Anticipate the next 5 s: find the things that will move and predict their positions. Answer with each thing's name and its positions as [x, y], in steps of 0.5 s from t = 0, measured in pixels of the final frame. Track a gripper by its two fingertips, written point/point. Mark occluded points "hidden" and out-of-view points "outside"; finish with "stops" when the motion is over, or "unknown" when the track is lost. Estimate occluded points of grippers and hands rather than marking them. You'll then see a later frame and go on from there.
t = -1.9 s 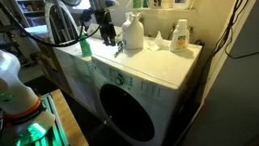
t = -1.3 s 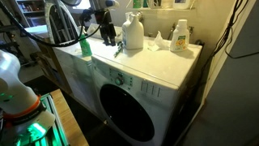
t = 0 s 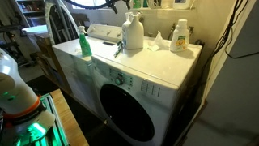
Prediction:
large white plastic jug: [133, 32] [133, 32] [133, 32] [133, 32] [133, 32] [133, 32] [133, 32] [133, 32] [134, 33] [136, 34] [139, 37]
gripper: [129, 9]/[118, 13] [132, 8]/[120, 11] [133, 9]/[121, 11] [138, 11]/[127, 11] [139, 12]/[127, 11] [137, 15]/[126, 14] [137, 18]/[127, 18] [135, 19]/[131, 19] [135, 20]/[132, 20] [138, 21]/[135, 21] [141, 23]/[137, 23]

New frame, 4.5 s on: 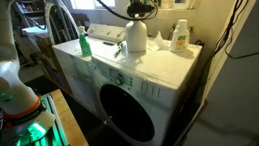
large white plastic jug: [136, 34] [139, 37] [148, 44] [159, 50] [168, 50] [170, 48] stops
gripper: [138, 21]/[135, 21] [141, 23]/[137, 24] [148, 28]/[144, 28] [165, 32]/[160, 32] [172, 31]/[167, 30] [173, 29]/[169, 29] [175, 29]/[170, 29] [176, 29]/[171, 30] [182, 17]/[172, 19] [165, 1]/[151, 5] [130, 16]/[121, 15]

